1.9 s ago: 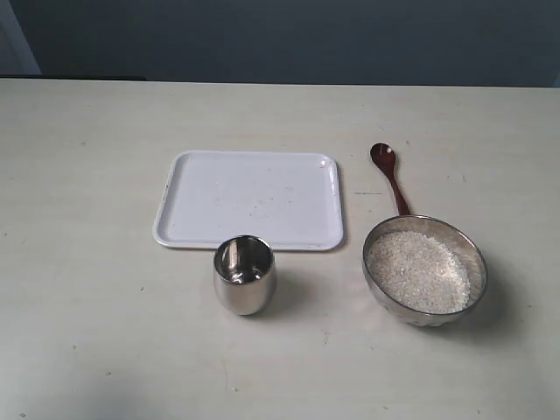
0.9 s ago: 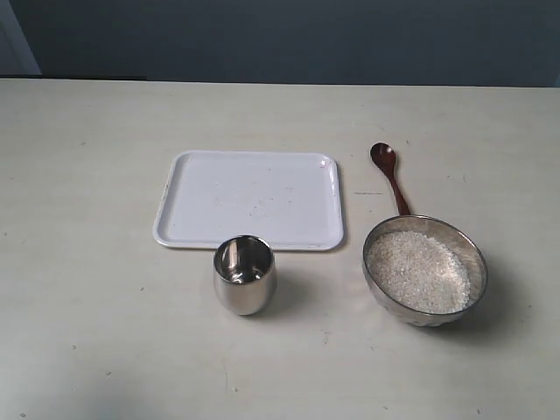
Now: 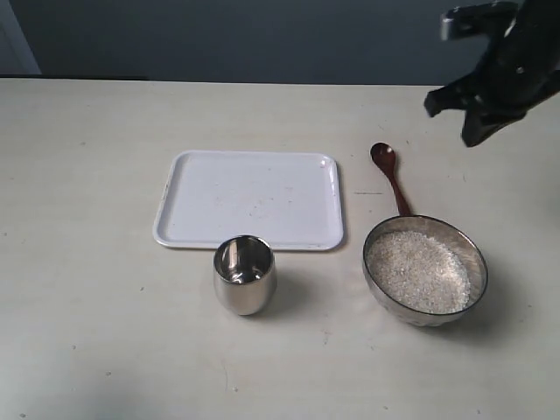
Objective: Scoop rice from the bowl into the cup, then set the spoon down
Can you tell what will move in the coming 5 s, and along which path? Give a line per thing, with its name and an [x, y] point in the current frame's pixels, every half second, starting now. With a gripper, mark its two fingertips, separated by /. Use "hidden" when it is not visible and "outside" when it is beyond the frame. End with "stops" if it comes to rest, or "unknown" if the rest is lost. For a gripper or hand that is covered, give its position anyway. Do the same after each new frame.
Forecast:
dark red wooden spoon: [393, 184] [393, 184] [393, 184] [393, 184] [391, 183] [431, 146] [451, 119] [461, 148] [470, 195] [479, 242] [557, 140]
robot's right gripper: [465, 144]/[465, 144] [394, 159]/[413, 152] [394, 173]/[416, 166] [390, 207]/[418, 198] [390, 203]/[399, 201] [433, 171]/[442, 166] [471, 146]/[481, 140] [477, 106]/[489, 97] [509, 104]/[525, 100] [486, 274]/[499, 269] outside

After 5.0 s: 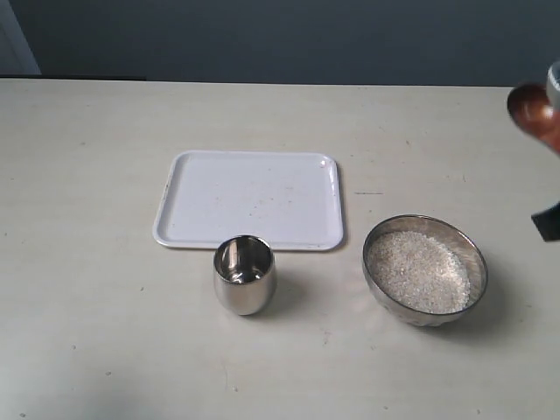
dark red wooden spoon: [557, 140] [516, 191] [487, 255] hidden hidden hidden hidden [466, 275] [465, 278] [464, 282] [462, 286]
robot's right gripper: outside [550, 216]/[557, 199] [535, 257]/[532, 240] [516, 256]/[513, 241] [510, 255]/[507, 240] [509, 272]/[506, 257] [489, 265]/[487, 251] [489, 287]/[488, 273] [469, 315]/[470, 300] [472, 312]/[473, 298] [483, 304]/[485, 289]

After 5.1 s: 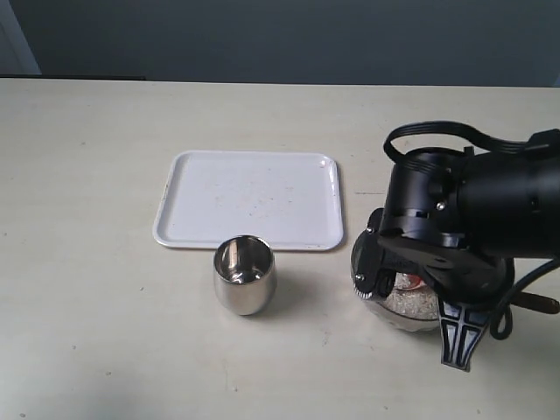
dark red wooden spoon: [462, 287] [460, 287] [457, 287] [453, 290] [456, 283] [455, 276] [431, 260] [379, 251] [331, 253] [306, 246] hidden
robot's right gripper: [486, 306]/[488, 291] [472, 313]/[474, 299] [478, 307]/[482, 293] [465, 316]/[470, 303] [469, 304]/[475, 291] [471, 303]/[476, 290] [443, 273]/[450, 261] [389, 278]/[395, 265] [341, 275]/[347, 263] [328, 260]/[330, 246] [323, 243]/[325, 230]

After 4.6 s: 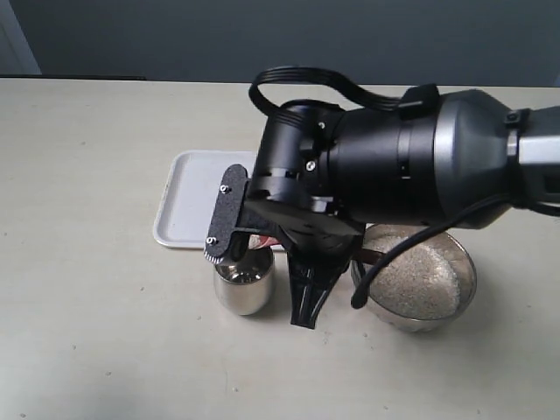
dark red wooden spoon: [302, 244] hidden hidden hidden hidden [296, 247] [296, 245] [298, 240] [297, 238] [289, 233] [278, 186]
robot's right gripper: [324, 260]/[327, 246] [322, 242]/[324, 228] [322, 256]/[323, 242] [316, 245]/[317, 231] [326, 255]/[326, 241] [320, 250]/[321, 236] [321, 252]/[322, 238] [319, 244]/[321, 231] [313, 248]/[316, 234] [315, 248]/[318, 234] [291, 191]/[295, 179]

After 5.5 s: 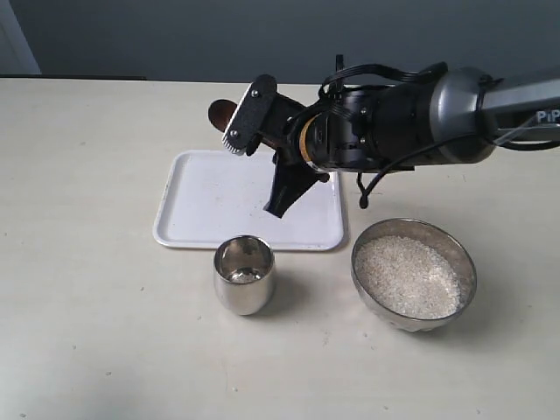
dark red wooden spoon: [267, 140] [283, 164] [286, 193] stops
robot's right gripper: [284, 161]/[289, 151] [297, 182]/[304, 173] [305, 183]/[317, 169] [387, 76]/[387, 75] outside outside outside outside outside outside outside

